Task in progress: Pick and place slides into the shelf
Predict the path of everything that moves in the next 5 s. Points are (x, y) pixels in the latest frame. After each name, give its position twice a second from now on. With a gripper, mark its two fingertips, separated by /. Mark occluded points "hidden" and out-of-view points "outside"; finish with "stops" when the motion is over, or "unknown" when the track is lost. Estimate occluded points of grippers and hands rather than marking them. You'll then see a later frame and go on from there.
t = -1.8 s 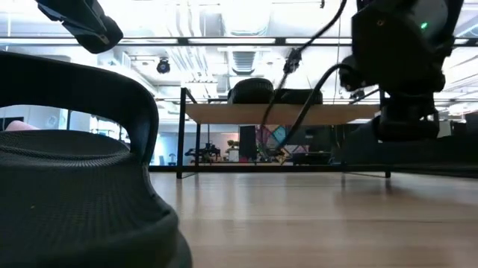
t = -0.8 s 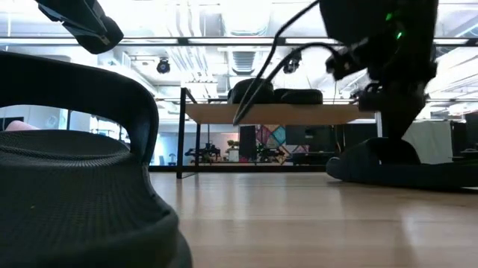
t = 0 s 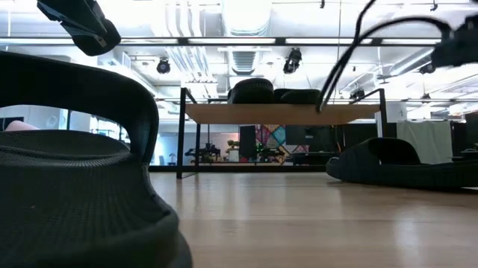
black slide sandal: (408, 163) (395, 164) (367, 163) (348, 163) stops
robot's left gripper: (101, 31)/(100, 30) (101, 31)/(100, 30) (101, 32)/(100, 31) (103, 42)/(102, 41) (105, 41)/(104, 40) (119, 23)/(118, 21) (176, 43)/(176, 42) (287, 90)/(287, 89) (335, 139)/(335, 138) (329, 160)/(330, 160) (334, 144)/(335, 144)
robot's right gripper: outside outside (413, 182)/(413, 182) (377, 171)/(378, 171) (329, 126)/(329, 126) (275, 50)/(276, 51) outside outside outside outside outside

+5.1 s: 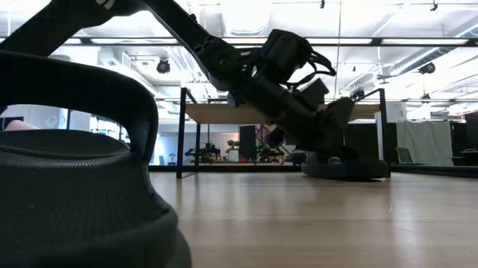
black slide sandal: (346, 162) (346, 162) (346, 162) (346, 162) (346, 162) (338, 161) (333, 162) stops
robot's left gripper: (334, 145)/(334, 145) (305, 100)/(305, 100) (178, 51)/(178, 51) (151, 36)/(151, 35) (152, 52)/(152, 51) (153, 56)/(153, 55) (153, 55)/(153, 54) (153, 55)/(153, 54) (125, 67)/(124, 66) (59, 54)/(58, 53) (35, 53)/(34, 52)
robot's right gripper: outside outside (421, 93)/(421, 92) (379, 137)/(380, 137) (379, 160)/(379, 160) (371, 173)/(372, 174) (355, 170)/(355, 170) (344, 158)/(344, 158) (255, 70)/(256, 70) (190, 31)/(207, 54) (120, 36)/(152, 57)

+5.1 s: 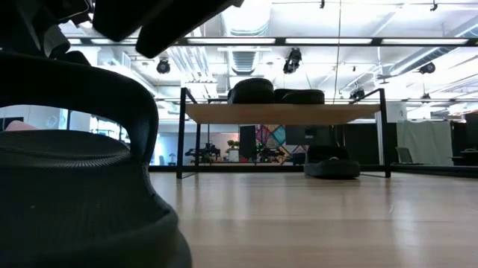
black slide sandal: (332, 162) (332, 162) (332, 162) (332, 162) (332, 162) (347, 162) stops
black slide sandal: (78, 167) (78, 169) (78, 93) (215, 70) (288, 123) (306, 157) (298, 165) (295, 165) (295, 165) (307, 164) (325, 164)
robot's left gripper: (35, 53)/(34, 52) (35, 54)/(33, 53) (33, 60)/(31, 59) (42, 62)/(41, 61) (46, 62)/(45, 60) (47, 63)/(45, 61) (52, 65)/(51, 64) (53, 66)/(51, 64) (59, 67)/(57, 65) (58, 67)/(57, 66) (63, 69)/(61, 68)
robot's right gripper: (113, 41)/(144, 54) (92, 115)/(120, 100) (124, 96)/(127, 95) (256, 57)/(256, 56) (313, 137)/(313, 136) (319, 144)/(319, 143) (314, 156)/(320, 143) (331, 133)/(351, 123) (266, 159)/(268, 159) (261, 175)/(261, 175) (329, 154)/(329, 154)

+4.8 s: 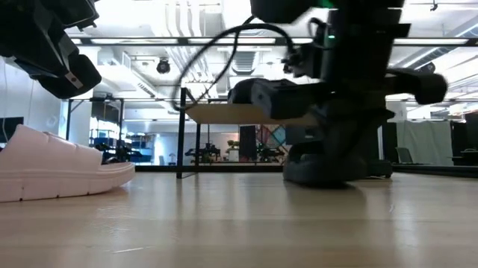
black slide sandal: (325, 164) (326, 164) (326, 164) (326, 164) (317, 163) (303, 163) stops
robot's left gripper: (58, 67)/(57, 66) (63, 72)/(62, 71) (63, 71)/(62, 70) (62, 74)/(61, 73) (59, 82)/(58, 81) (56, 93)/(54, 92) (58, 93)/(57, 92) (95, 83)/(95, 82) (110, 71)/(109, 70) (107, 79)/(106, 78) (106, 80)/(106, 79)
robot's right gripper: (331, 164)/(331, 164) (316, 153)/(316, 153) (322, 108)/(322, 108) (365, 163)/(365, 163) (330, 172)/(330, 172) (313, 166)/(313, 166) (312, 133)/(312, 133) (392, 121)/(392, 121) (367, 149)/(367, 149) (364, 148)/(364, 148) (357, 166)/(357, 166)

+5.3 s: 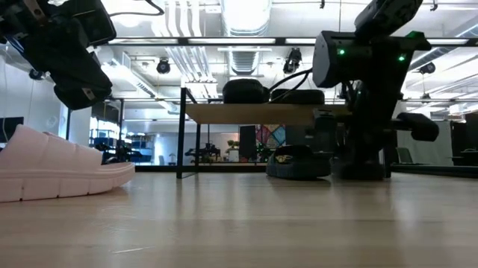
robot's right gripper: (355, 165)/(355, 165) (355, 135)/(355, 135) (376, 159)/(376, 159) (380, 167)/(380, 167) (391, 160)/(391, 160) (374, 158)/(374, 158) (368, 171)/(368, 171) (376, 167)/(376, 167) (322, 156)/(322, 156) (312, 164)/(312, 164) (296, 158)/(296, 158)

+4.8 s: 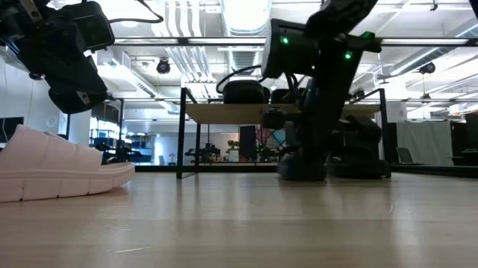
robot's left gripper: (100, 84)/(100, 83) (100, 84)/(99, 83) (99, 84)/(99, 83) (99, 86)/(98, 85) (99, 86)/(98, 84) (98, 86)/(97, 84) (95, 90)/(95, 89) stops
robot's right gripper: (303, 166)/(303, 166) (285, 145)/(285, 145) (302, 156)/(302, 156) (303, 169)/(303, 169) (285, 159)/(285, 159) (266, 147)/(266, 147) (255, 177)/(255, 177) (295, 176)/(295, 176) (310, 148)/(310, 148) (409, 161)/(409, 161) (367, 170)/(367, 170)

